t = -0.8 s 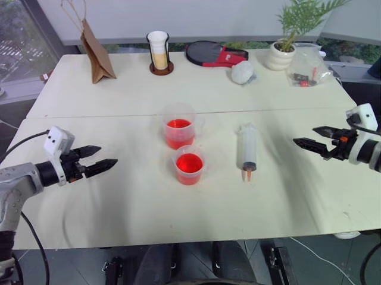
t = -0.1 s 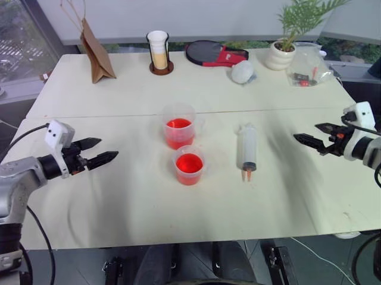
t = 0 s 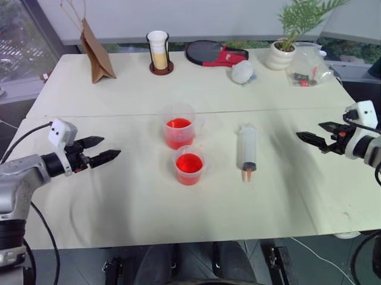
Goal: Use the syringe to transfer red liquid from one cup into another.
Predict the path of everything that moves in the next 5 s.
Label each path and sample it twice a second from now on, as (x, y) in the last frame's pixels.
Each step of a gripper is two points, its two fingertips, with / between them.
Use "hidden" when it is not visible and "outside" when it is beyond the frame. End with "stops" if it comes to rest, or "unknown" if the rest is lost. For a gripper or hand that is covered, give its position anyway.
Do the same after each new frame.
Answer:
clear plastic syringe: (249, 149) (250, 148) (250, 147) (248, 139) (217, 89) (182, 60) (171, 97) (170, 103) (172, 102) (171, 99) (169, 91)
left gripper: (121, 151)/(105, 138) (137, 147)/(128, 126) (149, 151)/(141, 124) (147, 151)/(136, 124) (133, 137)/(121, 114) (129, 110)/(115, 88) (150, 71)/(138, 40) (167, 77)/(159, 50) (172, 73)/(169, 61) (173, 65)/(171, 59) (157, 69)/(150, 52)
right gripper: (296, 134)/(318, 124) (272, 122)/(294, 122) (247, 132)/(268, 134) (235, 132)/(251, 131) (207, 78)/(221, 73) (173, 52)/(188, 43) (163, 97)/(176, 85) (161, 105)/(175, 93) (163, 103)/(176, 92) (162, 102)/(176, 92) (160, 97)/(175, 86)

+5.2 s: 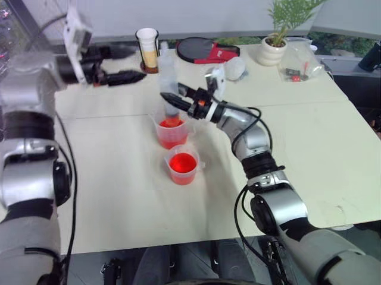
clear plastic syringe: (168, 88) (179, 55) (198, 87) (192, 111) (193, 115) (193, 115) (192, 120) (193, 118) (203, 121) (226, 136) (249, 150)
left gripper: (147, 75)/(136, 50) (134, 88)/(121, 68) (144, 87)/(134, 66) (177, 70)/(174, 42) (196, 67)/(199, 52) (197, 66)/(198, 60) (193, 79)/(194, 73) (193, 81)/(193, 74) (191, 88)/(190, 81) (185, 111)/(182, 102) (178, 134)/(175, 122)
right gripper: (160, 94)/(174, 83) (167, 58)/(186, 50) (185, 96)/(206, 86) (180, 116)/(199, 105) (181, 120)/(199, 109) (182, 119)/(201, 108) (181, 123)/(198, 111) (182, 118)/(200, 105) (192, 119)/(211, 109) (215, 128)/(233, 125) (237, 138)/(255, 141)

